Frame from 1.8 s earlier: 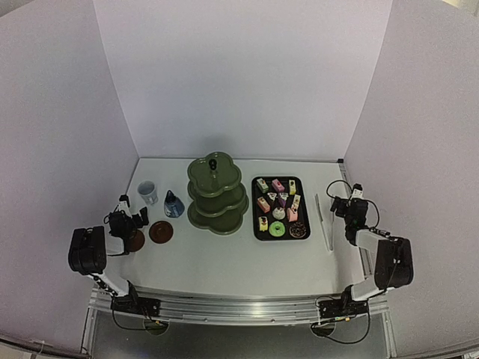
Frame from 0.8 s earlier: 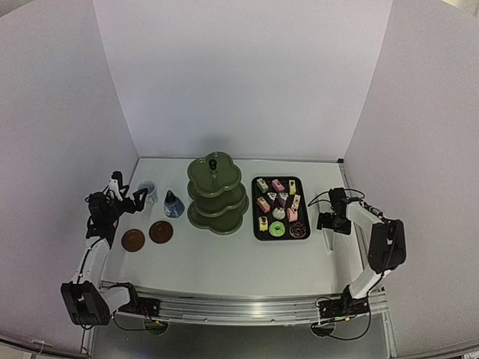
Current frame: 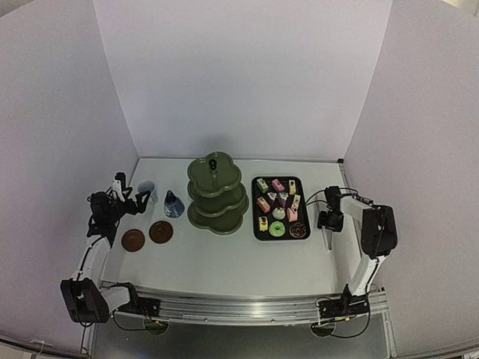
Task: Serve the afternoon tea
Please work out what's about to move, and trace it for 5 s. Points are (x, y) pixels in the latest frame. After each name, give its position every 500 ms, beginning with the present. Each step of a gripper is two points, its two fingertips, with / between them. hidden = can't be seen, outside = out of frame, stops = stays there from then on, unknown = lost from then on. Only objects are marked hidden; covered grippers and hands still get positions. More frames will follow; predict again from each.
metal serving tongs: (326, 221) (328, 216) (330, 205) (324, 206) (317, 211) (304, 220) (296, 228) (294, 230) (293, 231) stops
right gripper: (319, 227)/(333, 230) (323, 222)/(333, 224) (325, 210)/(336, 208) (321, 212)/(330, 208) (314, 218)/(323, 213) (303, 227)/(311, 220) (295, 233)/(302, 226) (293, 235)/(300, 228) (293, 236)/(301, 229) stops

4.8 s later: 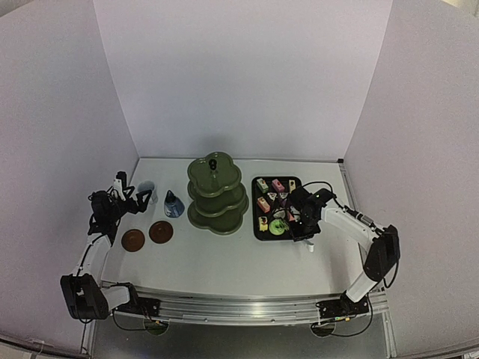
metal serving tongs: (293, 234) (292, 230) (289, 208) (277, 185) (264, 194) (256, 203) (251, 206) (250, 206) (249, 205) (253, 207) (253, 208)
green donut: (277, 227) (276, 222) (273, 196) (262, 171) (248, 181) (238, 190) (234, 194) hidden hidden hidden hidden
left gripper: (134, 187)/(152, 191) (134, 187)/(152, 191) (132, 189)/(150, 190) (130, 195)/(148, 192) (132, 201)/(150, 198) stops
right gripper: (293, 238)/(299, 232) (293, 234)/(299, 228) (289, 213)/(296, 207) (278, 190)/(284, 184) (264, 199)/(271, 193) (257, 208)/(263, 201) (251, 211)/(258, 204) (250, 210)/(257, 204) (249, 210)/(256, 203) (251, 213)/(259, 204) (252, 214)/(260, 206)

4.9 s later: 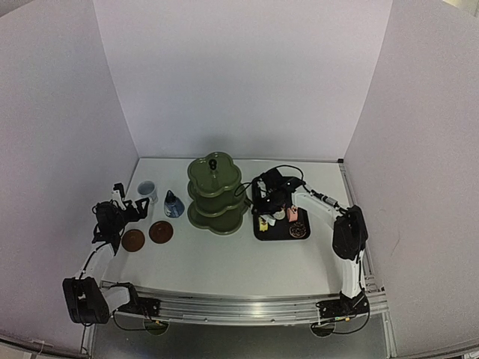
metal serving tongs: (254, 207) (249, 211) (245, 209) (242, 205) (256, 204) (271, 203) (300, 216) (311, 230) stops
right gripper: (253, 213)/(261, 205) (249, 217)/(257, 209) (244, 214)/(252, 206) (240, 210)/(249, 203) (254, 210)/(263, 203) (269, 210)/(279, 204) (297, 224)/(307, 219) (307, 238)/(318, 234) stops

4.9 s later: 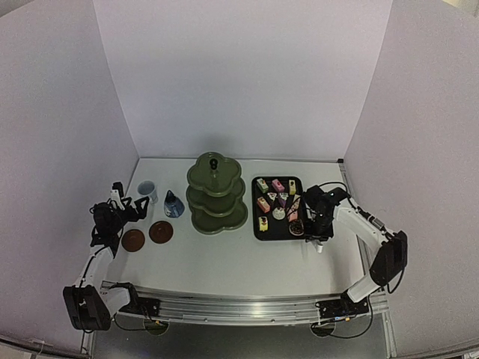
metal serving tongs: (309, 232) (310, 230) (306, 235) (304, 235) (303, 222) (291, 209) (267, 203) (255, 204) (250, 207) stops
chocolate sprinkle donut: (297, 227) (297, 229) (296, 225) (294, 224) (291, 208) (277, 194) (253, 188) (241, 188) hidden hidden hidden
right gripper: (306, 240)/(317, 235) (307, 239)/(317, 233) (304, 241)/(313, 235) (303, 241)/(312, 236) (303, 228)/(311, 222) (291, 215)/(299, 210) (267, 209)/(275, 203) (255, 210)/(262, 204) (249, 212)/(257, 206) stops

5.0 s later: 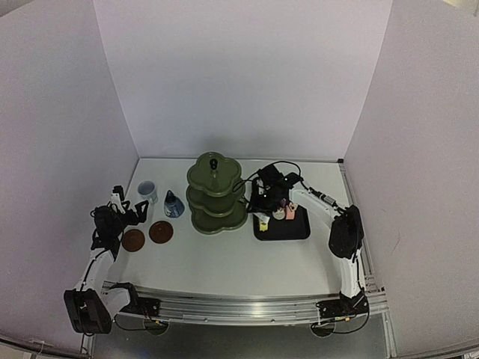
metal serving tongs: (250, 203) (263, 206) (274, 218) (275, 225) (276, 232) (274, 235) (273, 234) (275, 231) (270, 235) (246, 237) (229, 232)
yellow cake slice: (263, 224) (263, 224) (263, 224) (263, 224) (263, 224) (263, 224) (262, 223) (261, 219) (250, 221) (216, 222) (199, 216)
left gripper: (129, 201)/(148, 200) (129, 201)/(148, 200) (129, 201)/(148, 200) (130, 201)/(148, 200) (130, 200)/(148, 200) (130, 200)/(148, 200) (130, 200)/(148, 200) (130, 201)/(148, 201) (129, 205)/(148, 204) (131, 213)/(149, 211) (133, 213)/(150, 211)
right gripper: (249, 210)/(257, 203) (261, 215)/(270, 207) (272, 225)/(281, 218) (273, 233)/(283, 226) (274, 241)/(284, 234) (272, 243)/(282, 236) (271, 242)/(280, 236) (273, 238)/(282, 233) (271, 242)/(277, 235) (252, 245)/(257, 238) (234, 241)/(239, 234)

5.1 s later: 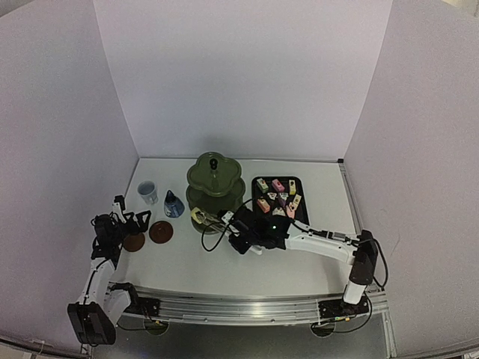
metal serving tongs: (227, 231) (216, 233) (215, 232) (215, 228) (214, 227) (213, 226) (215, 229) (225, 236) (243, 242) (266, 239) (289, 237)
right gripper: (232, 240)/(237, 233) (217, 241)/(223, 234) (215, 239)/(221, 233) (214, 234)/(221, 228) (214, 234)/(221, 228) (211, 233)/(220, 226) (214, 236)/(223, 229) (224, 243)/(233, 236) (242, 248)/(251, 241) (264, 248)/(274, 243) (285, 248)/(296, 245)

